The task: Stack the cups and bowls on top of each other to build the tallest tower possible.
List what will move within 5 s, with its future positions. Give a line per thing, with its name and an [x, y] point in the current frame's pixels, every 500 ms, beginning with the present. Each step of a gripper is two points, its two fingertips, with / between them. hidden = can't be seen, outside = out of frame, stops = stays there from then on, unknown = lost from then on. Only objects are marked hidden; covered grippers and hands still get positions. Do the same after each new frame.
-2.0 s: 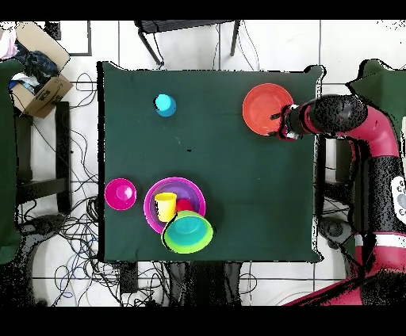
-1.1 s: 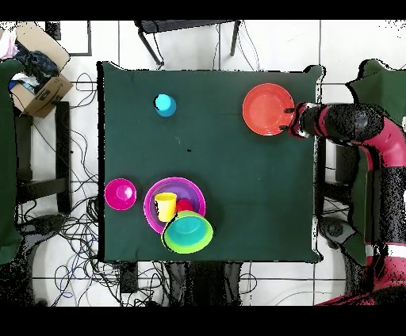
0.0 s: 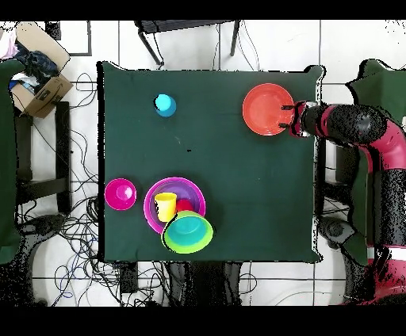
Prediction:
gripper: [282, 123]/[284, 110] [280, 123]/[282, 111] [273, 126]/[274, 114] [266, 129]/[267, 117] [265, 128]/[266, 116] [265, 127]/[266, 115] [266, 132]/[267, 120] [275, 134]/[276, 122] [281, 132]/[282, 120] [283, 133]/[283, 121] [286, 135]/[287, 123]

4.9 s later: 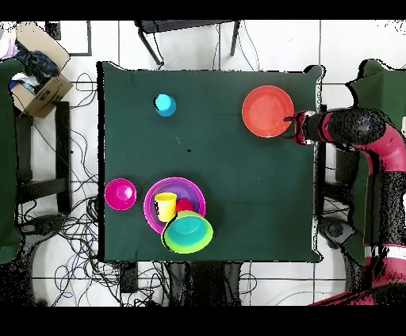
orange bowl: [268, 112] [268, 112] [268, 112] [268, 112] [268, 112] [268, 110] [268, 110] [265, 108] [262, 105] [278, 108] [302, 127]
gripper: [285, 134]/[286, 122] [286, 138]/[287, 126] [285, 141]/[285, 129] [285, 140]/[284, 129] [281, 137]/[280, 125] [277, 135]/[276, 123] [270, 136]/[269, 124] [264, 136]/[263, 126] [266, 127]/[266, 126] [279, 128]/[279, 128] [304, 154]/[304, 154]

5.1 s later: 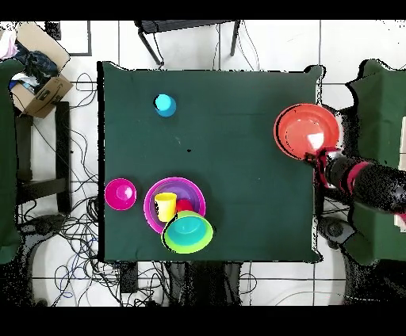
orange bowl: [306, 131] [295, 139] [264, 143] [248, 146] [230, 151] [203, 163] [207, 178] [223, 180] [225, 187] [219, 196] [212, 207]
gripper: [307, 159]/[307, 159] [287, 165]/[287, 165] [249, 169]/[249, 169] [229, 171]/[229, 171] [208, 174]/[208, 174] [184, 185]/[184, 185] [188, 199]/[188, 199] [202, 199]/[202, 199] [203, 203]/[203, 203] [199, 210]/[199, 210] [190, 223]/[190, 223]

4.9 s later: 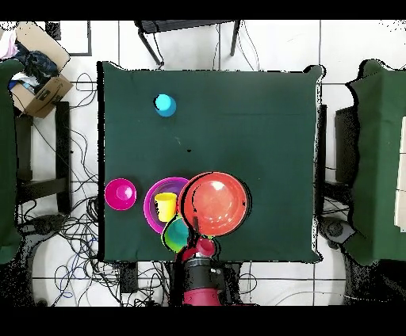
orange bowl: [214, 204] [208, 213] [210, 216] [207, 219] [197, 223] [190, 227] [187, 232] [184, 234] [182, 235] [177, 234] [175, 234]
gripper: [193, 220]/[193, 220] [187, 229]/[187, 229] [189, 231]/[189, 231] [186, 233]/[186, 233] [173, 238]/[173, 238] [170, 241]/[170, 241] [167, 246]/[167, 246] [167, 251]/[167, 251] [162, 249]/[162, 249] [157, 249]/[157, 249] [155, 250]/[155, 250]

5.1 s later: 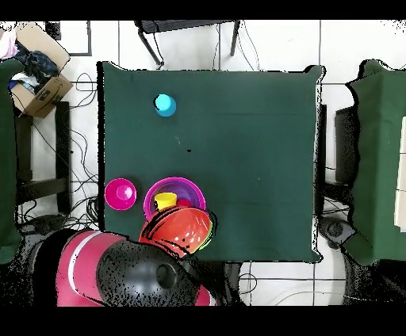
orange bowl: [175, 235] [178, 232] [180, 231] [181, 228] [182, 221] [193, 212] [207, 214] [207, 214] [204, 214] [194, 218] [189, 221]
green bowl: [187, 232] [187, 232] [187, 232] [187, 232] [187, 232] [187, 231] [201, 219] [201, 219] hidden hidden hidden
gripper: [155, 250]/[155, 250] [158, 249]/[158, 249] [162, 246]/[162, 246] [163, 243]/[163, 243] [165, 234]/[165, 234] [180, 225]/[180, 225] [189, 227]/[189, 227] [189, 227]/[189, 227] [185, 228]/[185, 228] [176, 233]/[176, 233] [175, 235]/[175, 235]

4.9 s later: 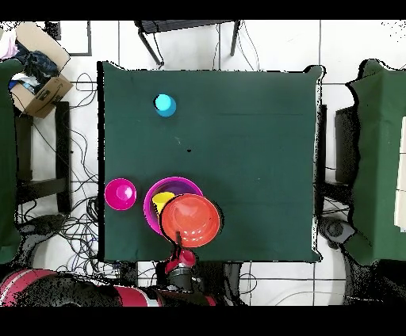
orange bowl: [190, 221] [188, 223] [182, 223] [179, 224] [178, 224] [181, 226] [187, 240] [187, 240] [190, 240] [196, 239] [199, 236]
green bowl: hidden hidden hidden hidden hidden hidden [187, 232] [187, 232] [189, 231] [193, 229] [196, 227]
gripper: [175, 234]/[175, 234] [174, 236]/[174, 236] [167, 239]/[167, 239] [162, 240]/[162, 240] [160, 240]/[160, 240] [159, 241]/[162, 238] [157, 243]/[166, 236] [156, 242]/[165, 235] [160, 245]/[169, 237] [171, 250]/[180, 243] [174, 250]/[184, 243]

